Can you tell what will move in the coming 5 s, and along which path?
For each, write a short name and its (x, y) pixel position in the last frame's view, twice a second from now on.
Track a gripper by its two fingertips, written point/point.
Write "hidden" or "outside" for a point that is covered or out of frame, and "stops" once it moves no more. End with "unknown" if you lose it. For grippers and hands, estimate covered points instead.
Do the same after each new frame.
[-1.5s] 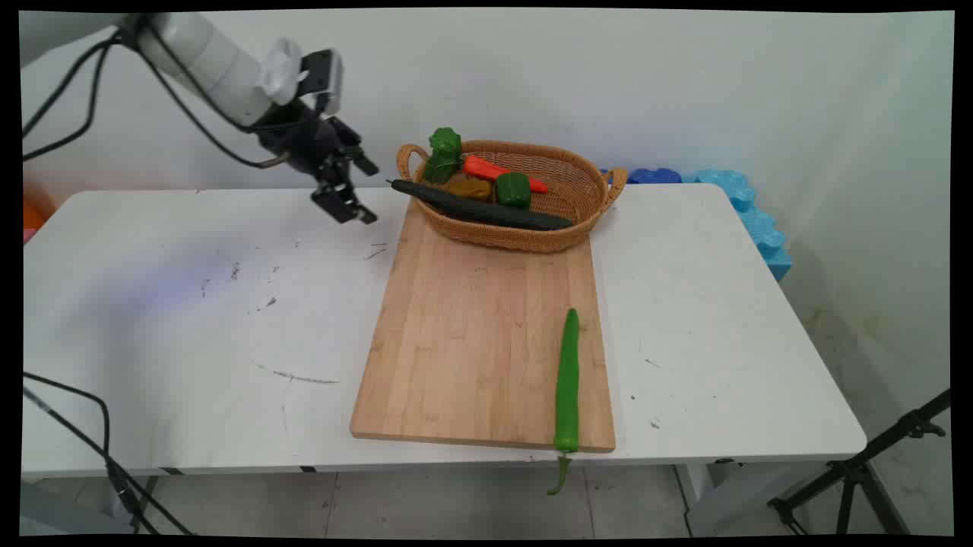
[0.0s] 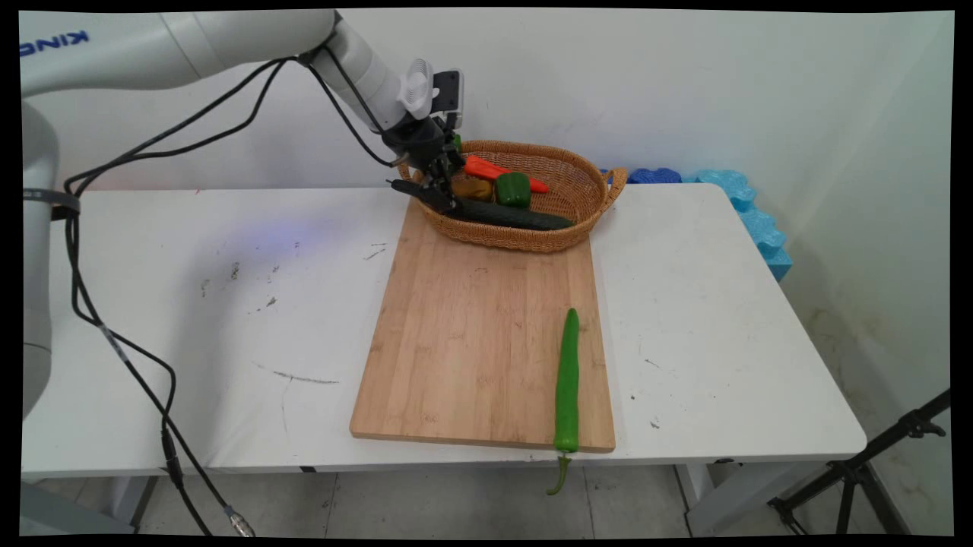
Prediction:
dark green cucumber: (483, 211) (484, 211) (485, 211) (486, 210) (486, 205) (483, 190) (475, 176) (460, 167) (457, 192) (453, 217) (462, 243)
black robot gripper: (450, 208)/(458, 163) (452, 211)/(462, 171) (454, 214)/(466, 180) (453, 212)/(461, 192) (452, 204)/(458, 188) (448, 189)/(454, 172) (437, 176)/(445, 158) (422, 166)/(430, 149) (419, 193)/(426, 176) (415, 220)/(421, 203) (429, 248)/(435, 231)

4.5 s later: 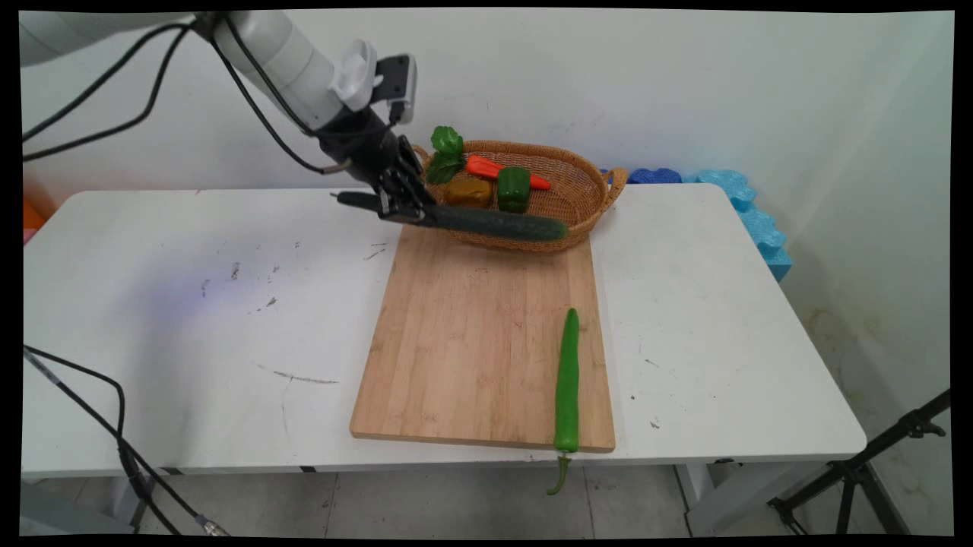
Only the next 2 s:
dark green cucumber: (453, 219) (463, 244) (479, 263) (485, 270) (490, 277)
black robot gripper: (415, 222)/(421, 205) (430, 249)/(436, 232) (448, 269)/(453, 252) (457, 284)/(458, 251) (464, 296)/(462, 249)

